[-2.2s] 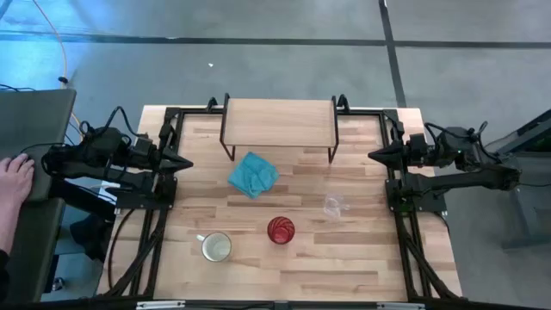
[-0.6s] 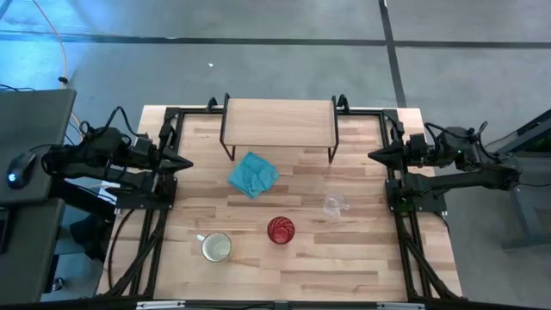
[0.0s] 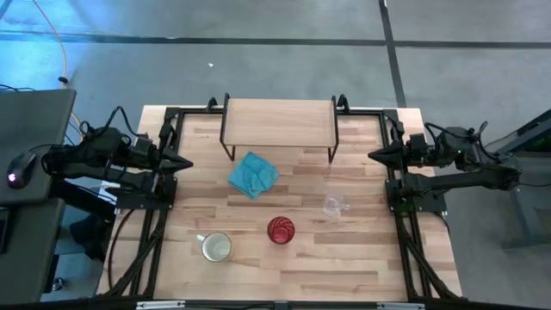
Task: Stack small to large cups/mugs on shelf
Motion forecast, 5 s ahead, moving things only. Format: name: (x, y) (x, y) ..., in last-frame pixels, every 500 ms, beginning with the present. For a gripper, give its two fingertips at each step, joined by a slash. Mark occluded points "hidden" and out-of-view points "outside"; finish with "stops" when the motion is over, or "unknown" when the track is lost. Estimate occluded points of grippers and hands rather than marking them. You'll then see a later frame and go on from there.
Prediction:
robot's left gripper: (194, 165)/(194, 165) (194, 165)/(194, 165) (194, 165)/(194, 165) (194, 165)/(194, 165) (193, 166)/(193, 166) (188, 171)/(188, 171) (190, 166)/(190, 166) (191, 159)/(191, 159) (193, 161)/(193, 161) (200, 153)/(200, 153) (206, 155)/(206, 155)
robot's right gripper: (367, 156)/(367, 156) (367, 156)/(367, 156) (367, 156)/(367, 156) (367, 156)/(367, 156) (367, 156)/(367, 156) (371, 149)/(371, 149) stops

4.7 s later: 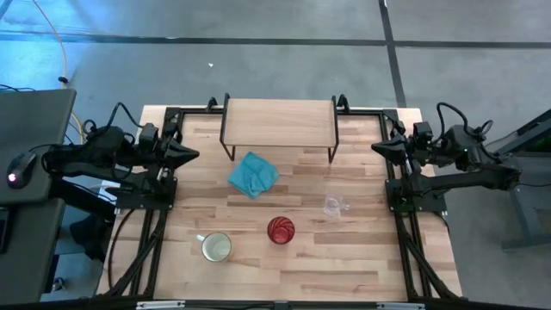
robot's left gripper: (201, 154)/(201, 154) (209, 155)/(209, 155) (215, 159)/(215, 159) (209, 160)/(209, 160) (218, 162)/(218, 162) (218, 163)/(218, 163) (219, 164)/(219, 164) (220, 165)/(220, 165) (221, 163)/(221, 163) (232, 167)/(232, 167) (227, 158)/(227, 158)
robot's right gripper: (370, 147)/(370, 147) (369, 143)/(369, 143) (367, 142)/(367, 142) (367, 143)/(367, 143) (367, 144)/(367, 144) (364, 148)/(364, 148) (365, 150)/(364, 146) (359, 155)/(359, 145) (347, 154)/(348, 144) (346, 158)/(346, 148) (349, 171)/(351, 161)

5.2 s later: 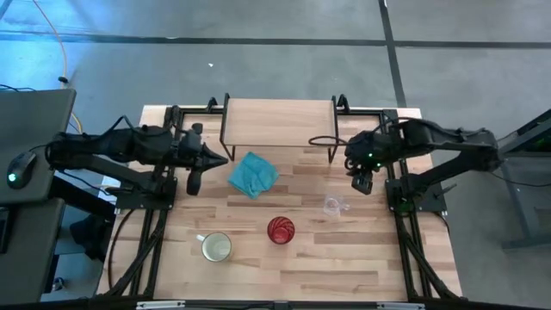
small clear mug: (335, 206) (335, 206) (335, 206) (335, 206) (335, 206) (334, 206) (333, 205) (331, 204) (325, 190) (316, 168) (307, 146)
robot's left gripper: (229, 161)/(229, 161) (225, 159)/(225, 159) (221, 156)/(221, 156) (221, 156)/(221, 156) (218, 154)/(218, 154) (215, 152)/(215, 152) (215, 151)/(215, 151) (214, 153)/(214, 153) (216, 158)/(216, 158) (222, 163)/(222, 163) (219, 162)/(219, 162)
robot's right gripper: (347, 175)/(350, 166) (347, 193)/(350, 185) (344, 193)/(348, 186) (343, 197)/(348, 190) (337, 202)/(342, 195) (339, 200)/(342, 195) (342, 195)/(342, 195) (340, 196)/(340, 196) (333, 183)/(333, 183) (334, 159)/(334, 159) (317, 134)/(317, 134)

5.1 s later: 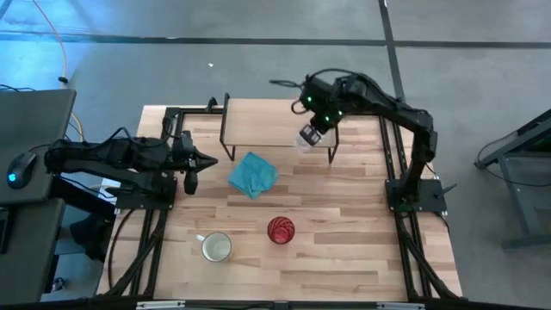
small clear mug: (305, 141) (311, 130) (316, 121) (315, 123) stops
robot's right gripper: (315, 128)/(315, 128) (323, 113)/(323, 113) (323, 112)/(323, 112) (323, 111)/(323, 111) (322, 112)/(322, 112) (321, 113)/(324, 111) (322, 111)/(327, 108) (318, 123)/(322, 119) (318, 157)/(322, 152) (309, 189)/(313, 183) (295, 210)/(298, 203)

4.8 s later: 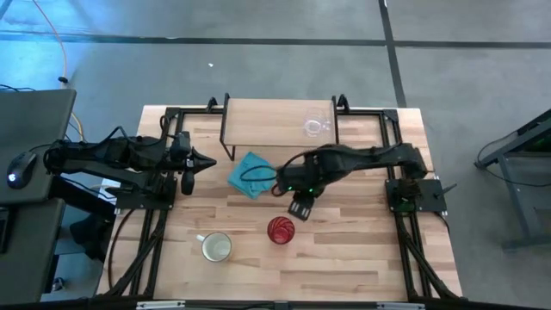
red translucent cup: (281, 230) (281, 230) (281, 230) (281, 230) (281, 230) (281, 230) (281, 230) (281, 229) (282, 227) (281, 204) (281, 180)
robot's left gripper: (217, 162)/(217, 162) (217, 162)/(217, 162) (204, 154)/(204, 154) (192, 147)/(192, 147) stops
robot's right gripper: (300, 201)/(303, 194) (291, 218)/(294, 211) (287, 225)/(289, 218) (285, 225)/(288, 218) (285, 221)/(288, 215) (284, 221)/(287, 216) (286, 223)/(288, 218) (286, 223)/(288, 218) (287, 218)/(287, 218) (288, 200)/(288, 200) (287, 170)/(287, 170)

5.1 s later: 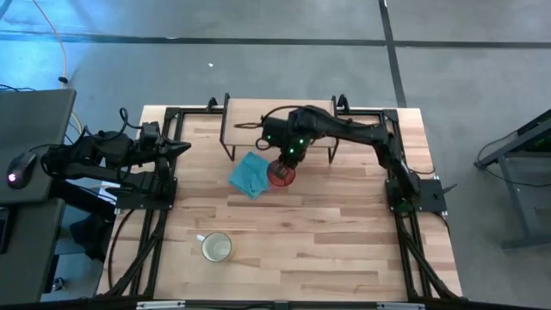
red translucent cup: (281, 176) (282, 161) (286, 149) (285, 138) (285, 126) (287, 118) stops
robot's left gripper: (192, 145)/(192, 145) (192, 144)/(192, 144) (194, 143)/(194, 143) (205, 146)/(205, 146) (214, 147)/(214, 147) stops
robot's right gripper: (287, 166)/(287, 166) (290, 153)/(290, 153) (294, 141)/(294, 141) (293, 131)/(293, 131) (294, 118)/(294, 118) (296, 110)/(296, 110) stops

